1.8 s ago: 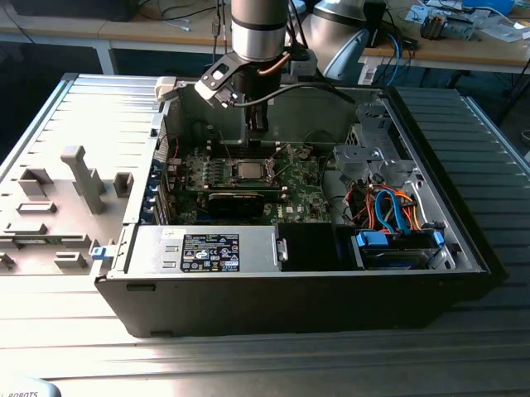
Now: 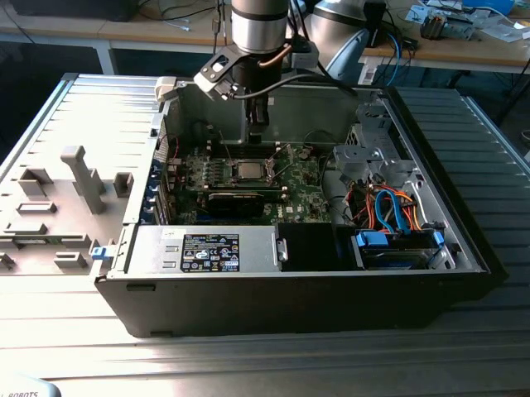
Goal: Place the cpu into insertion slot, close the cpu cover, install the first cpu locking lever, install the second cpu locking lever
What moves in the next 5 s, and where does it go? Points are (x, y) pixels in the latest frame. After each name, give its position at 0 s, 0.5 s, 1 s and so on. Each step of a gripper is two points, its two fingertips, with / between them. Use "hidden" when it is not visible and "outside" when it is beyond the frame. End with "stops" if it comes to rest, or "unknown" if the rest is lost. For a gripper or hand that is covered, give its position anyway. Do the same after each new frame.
gripper: (254, 144)/(254, 143) (254, 143)/(254, 142) (254, 141)/(254, 141) (254, 140)/(254, 139) (254, 139)/(254, 139) (254, 139)/(254, 139) (256, 139)/(256, 139) (261, 139)/(261, 139) (264, 140)/(264, 139) stops

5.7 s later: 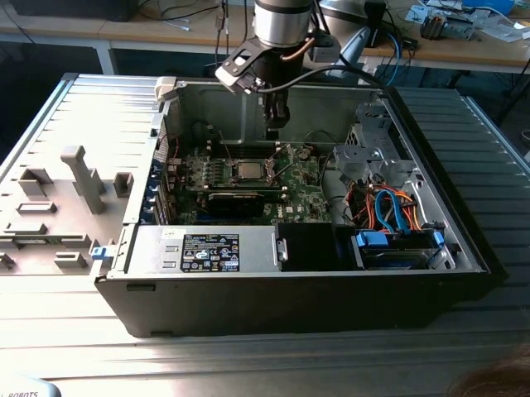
gripper: (271, 140)/(271, 139) (272, 140)/(272, 140) (274, 140)/(274, 140) (275, 140)/(275, 140) (277, 140)/(277, 140) (279, 140)/(279, 140) (280, 140)/(280, 140) (281, 140)/(281, 140) stops

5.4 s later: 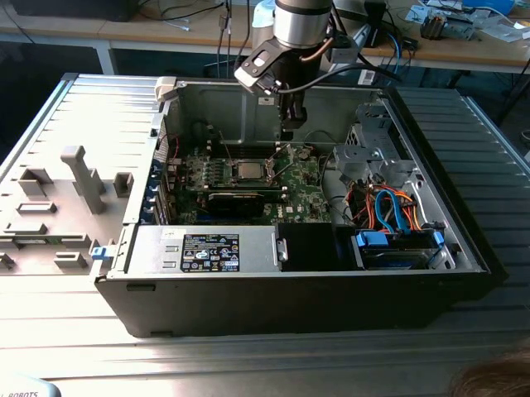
gripper: (285, 140)/(285, 140) (286, 140)/(286, 140) (287, 140)/(287, 140) (288, 140)/(288, 140) (289, 140)/(289, 140) (290, 140)/(290, 140) (291, 140)/(291, 140) (292, 140)/(292, 140) (294, 140)/(294, 140) stops

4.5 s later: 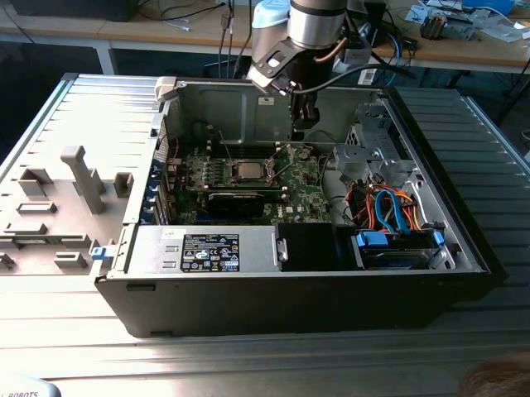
gripper: (296, 140)/(296, 140) (297, 140)/(297, 140) (298, 140)/(298, 140) (300, 140)/(300, 140) (301, 145)/(301, 144) (304, 149)/(304, 149) (303, 152)/(303, 152) (303, 153)/(302, 153) (302, 153)/(302, 153) (298, 153)/(298, 153) (295, 153)/(295, 153)

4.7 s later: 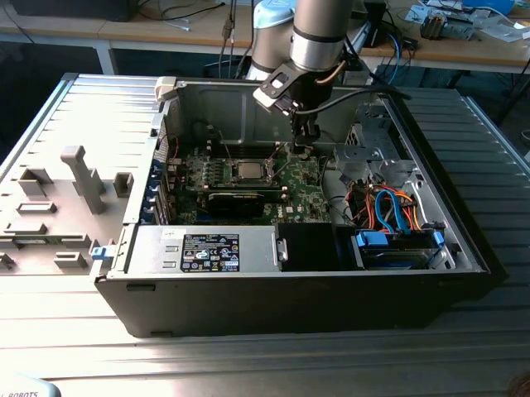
metal CPU socket cover: (280, 160) (278, 160) (276, 160) (274, 159) (271, 159) (269, 159) (267, 159) (265, 159) (263, 161) (259, 164) (255, 167)
gripper: (297, 153)/(297, 153) (294, 153)/(294, 153) (291, 153)/(291, 153) (288, 153)/(288, 153) (284, 153)/(284, 153) (281, 153)/(281, 153) (276, 153)/(276, 153) (272, 153)/(272, 152) (267, 152)/(267, 152) (262, 152)/(262, 152) (261, 153)/(261, 152)

